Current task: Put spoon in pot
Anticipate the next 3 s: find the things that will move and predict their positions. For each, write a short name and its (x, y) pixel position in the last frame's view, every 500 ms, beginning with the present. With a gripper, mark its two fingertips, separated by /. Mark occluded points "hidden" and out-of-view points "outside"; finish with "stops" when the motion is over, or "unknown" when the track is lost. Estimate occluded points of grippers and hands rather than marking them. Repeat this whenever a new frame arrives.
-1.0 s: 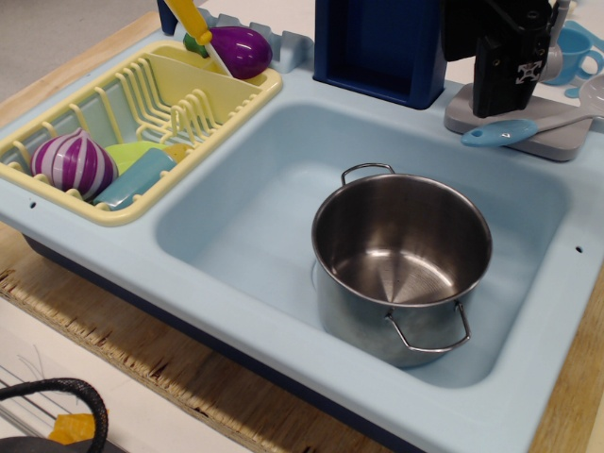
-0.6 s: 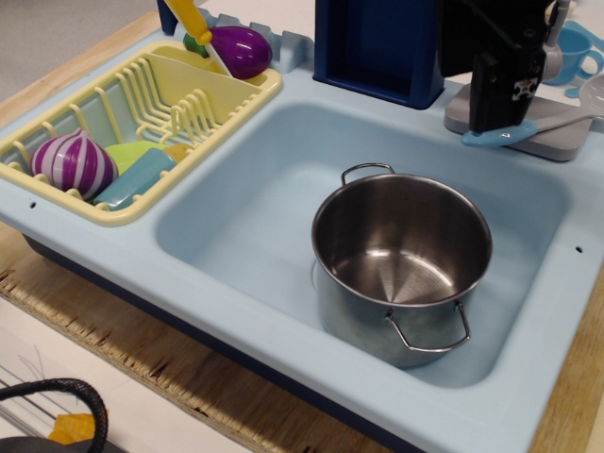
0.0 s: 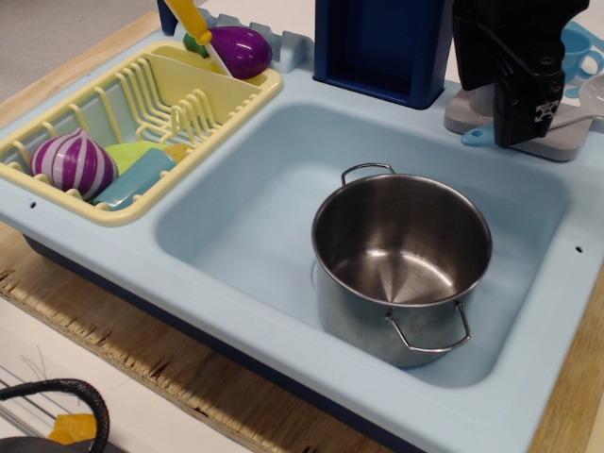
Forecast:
spoon with blue handle: (552, 121) (552, 121) (551, 124) (550, 127) (496, 167) (429, 217) (361, 267)
black robot gripper: (515, 143)/(478, 86) (528, 171)/(491, 121) (518, 166)/(488, 124) (509, 161)/(486, 128) (445, 170)/(420, 136) (368, 183)/(338, 147) (292, 196)/(256, 157)

